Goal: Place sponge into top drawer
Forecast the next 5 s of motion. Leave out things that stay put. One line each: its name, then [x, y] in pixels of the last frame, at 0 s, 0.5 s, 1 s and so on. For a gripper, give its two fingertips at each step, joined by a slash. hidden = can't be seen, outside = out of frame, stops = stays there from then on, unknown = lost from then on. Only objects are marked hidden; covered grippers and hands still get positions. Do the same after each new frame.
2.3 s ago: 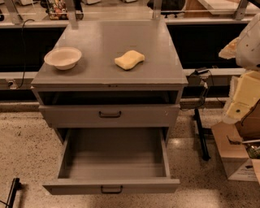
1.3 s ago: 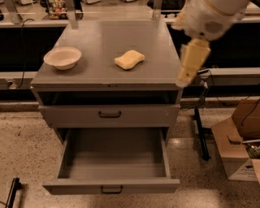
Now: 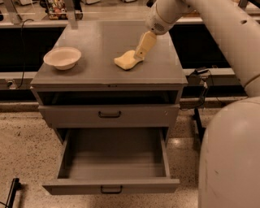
yellow sponge: [129, 60] [129, 60] [129, 60] [129, 60] [130, 53] [129, 41] [127, 34] [124, 42] [117, 58] [108, 77] [105, 83]
robot gripper: [137, 58]/[149, 22] [132, 63]/[142, 30] [129, 67]/[137, 40] [128, 70]/[133, 50] [130, 63]/[132, 46] [132, 52]/[133, 33] [133, 46]/[134, 24] [130, 54]/[130, 33] [122, 70]/[122, 47] [113, 90]/[112, 65] [110, 97]/[108, 70]

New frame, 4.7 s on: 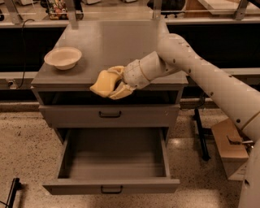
yellow sponge: [105, 83] [102, 84] [92, 85] [94, 108] [113, 136] [116, 142] [126, 148] [132, 151] [133, 151] [133, 154] [130, 158]
robot gripper: [110, 97]/[108, 70] [108, 97]/[104, 70] [100, 99]/[93, 70] [103, 121]/[92, 93] [121, 147]/[110, 121] [124, 154]/[114, 128] [132, 160]/[126, 134] [137, 163]/[133, 139] [136, 162]/[136, 139] [134, 166]/[136, 144] [131, 169]/[133, 147]

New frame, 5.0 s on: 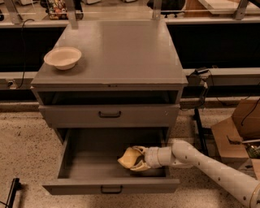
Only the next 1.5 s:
yellow sponge: [130, 158] [129, 161] [129, 165] [129, 167]
robot gripper: [131, 169]/[133, 147] [131, 172]/[134, 145] [131, 175]/[134, 142] [131, 178]/[135, 141]

